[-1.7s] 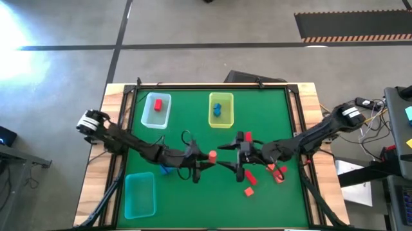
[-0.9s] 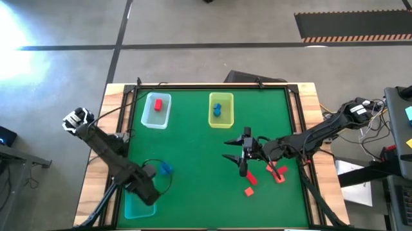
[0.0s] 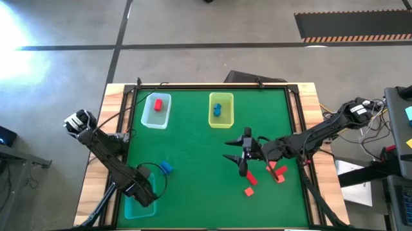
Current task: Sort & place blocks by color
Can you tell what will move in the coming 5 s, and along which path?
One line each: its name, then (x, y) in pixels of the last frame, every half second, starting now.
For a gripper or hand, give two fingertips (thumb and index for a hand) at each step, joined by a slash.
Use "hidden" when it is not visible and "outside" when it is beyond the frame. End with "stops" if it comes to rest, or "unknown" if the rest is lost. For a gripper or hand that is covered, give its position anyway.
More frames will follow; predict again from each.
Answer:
short red block: hidden hidden hidden (248, 137) hidden hidden hidden hidden (211, 159) (211, 159) (206, 153)
robot's left gripper: (130, 190)/(137, 195) (148, 185)/(152, 193) (189, 177)/(186, 187) (197, 155)/(195, 165) (192, 149)/(190, 159) (190, 147)/(189, 157) (190, 146)/(189, 156) (197, 148)/(196, 159) (205, 153)/(204, 164) (209, 152)/(210, 165) (211, 152)/(211, 163)
robot's right gripper: (223, 155)/(225, 144) (225, 155)/(227, 146) (232, 148)/(237, 143) (245, 141)/(253, 139) (245, 138)/(254, 136) (244, 141)/(252, 138) (245, 141)/(249, 139) (221, 153)/(223, 149) (213, 163)/(214, 158) stops

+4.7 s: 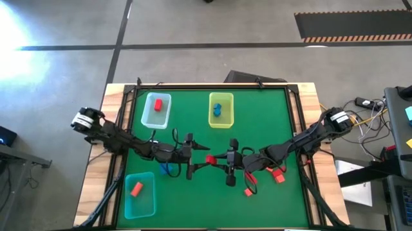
short red block: (211, 159) (203, 149) (196, 139) hidden hidden hidden hidden (152, 118) stops
robot's left gripper: (210, 150)/(211, 163) (211, 155)/(211, 161) (206, 147)/(207, 153) (165, 111)/(169, 113) (150, 109)/(155, 111) (151, 109)/(157, 112) (173, 121)/(178, 126) (188, 138)/(191, 145) stops
robot's right gripper: (212, 164)/(213, 159) (212, 163)/(213, 158) (215, 162)/(217, 150) (221, 153)/(225, 143) (221, 154)/(225, 144) (221, 154)/(225, 144) (221, 158)/(224, 148) (223, 174)/(225, 165) (230, 183)/(232, 174) (245, 177)/(251, 171) (251, 178)/(258, 172)

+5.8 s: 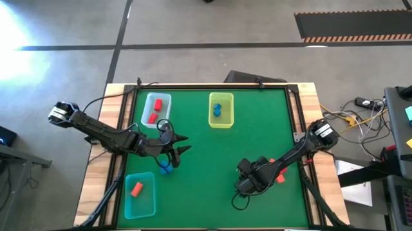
long red block: hidden hidden (241, 170) (234, 165) (226, 159) (226, 158) (225, 158) (220, 158) (213, 159) (212, 157) (204, 144)
robot's left gripper: (189, 139)/(191, 146) (189, 139)/(191, 146) (190, 139)/(192, 146) (190, 139)/(193, 147) (192, 139)/(194, 146) (197, 143)/(200, 150) (207, 152)/(208, 160) (212, 152)/(212, 165) (219, 156)/(218, 170) (219, 160)/(218, 166) (210, 145)/(211, 149)
robot's right gripper: (244, 177)/(250, 171) (244, 176)/(246, 174) (236, 166)/(239, 163) (231, 155)/(234, 152) (222, 160)/(223, 156) (222, 160)/(223, 156) (224, 159)/(224, 154) (219, 160)/(219, 155) (211, 160)/(212, 156) (211, 161)/(212, 154) (215, 158)/(217, 147)

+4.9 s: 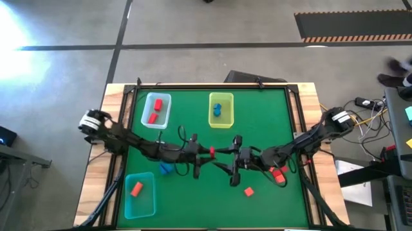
long red block: (212, 152) (171, 111) hidden hidden (161, 112) stops
orange cube: (249, 191) (249, 191) (249, 191) (249, 191) (249, 191) hidden hidden hidden hidden (229, 183) (215, 190)
robot's left gripper: (216, 153)/(216, 157) (168, 115)/(171, 117) (156, 110)/(160, 112) (156, 110)/(162, 114) (179, 124)/(183, 129) (190, 139)/(193, 146) (190, 139)/(193, 147) (190, 139)/(193, 147) (191, 139)/(193, 146) (199, 149)/(200, 158) (207, 172)/(205, 182)
robot's right gripper: (213, 161)/(214, 150) (218, 155)/(222, 144) (218, 156)/(221, 145) (218, 156)/(221, 146) (220, 164)/(222, 156) (232, 184)/(232, 174) (248, 194)/(246, 184) (251, 199)/(249, 189) (250, 196)/(248, 189) (231, 185)/(229, 181) (217, 194)/(214, 189)

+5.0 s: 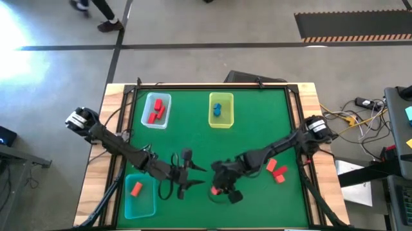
orange cube: (215, 190) (207, 182) (206, 182) (205, 181) (205, 180) (205, 180) (199, 184) hidden hidden hidden hidden
robot's left gripper: (207, 172)/(205, 182) (204, 178)/(202, 187) (206, 176)/(204, 185) (206, 182)/(203, 190) (208, 174)/(205, 186) (207, 177)/(206, 184) (200, 181)/(199, 187) (148, 185)/(150, 191) (143, 181)/(146, 193) (163, 167)/(165, 179) (164, 164)/(166, 175)
robot's right gripper: (217, 194)/(214, 189) (208, 186)/(206, 182) (208, 187)/(205, 183) (206, 184)/(204, 180) (206, 184)/(204, 180) (206, 185)/(203, 180) (210, 182)/(206, 173) (212, 175)/(209, 166) (220, 180)/(218, 171) (256, 175)/(260, 166) (272, 166)/(278, 159)

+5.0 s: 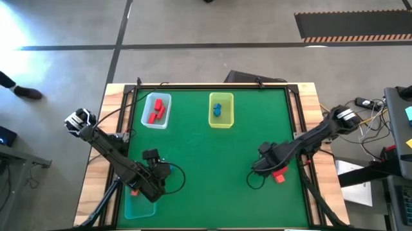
orange rectangular block: hidden (271, 165) hidden (248, 166) (220, 185) (207, 192) (189, 192) (170, 192) (157, 192) (151, 192) (146, 192)
human hand: outside outside outside outside outside outside outside outside (35, 83)/(27, 91) (63, 67)/(62, 73) (84, 56)/(88, 60)
robot's left gripper: (164, 164)/(167, 175) (165, 158)/(167, 169) (164, 158)/(167, 169) (176, 166)/(177, 178) (199, 183)/(197, 196) (206, 184)/(203, 197) (207, 189)/(205, 194) (200, 192)/(200, 194) (137, 191)/(139, 193) (135, 189)/(139, 194) (165, 161)/(168, 165)
robot's right gripper: (271, 165)/(278, 158) (268, 166)/(279, 165) (265, 169)/(274, 168) (246, 168)/(250, 166) (223, 193)/(222, 189) (211, 196)/(208, 193) (208, 195)/(205, 192) (212, 191)/(205, 184) (209, 177)/(205, 167) (212, 182)/(208, 172) (214, 185)/(209, 176)

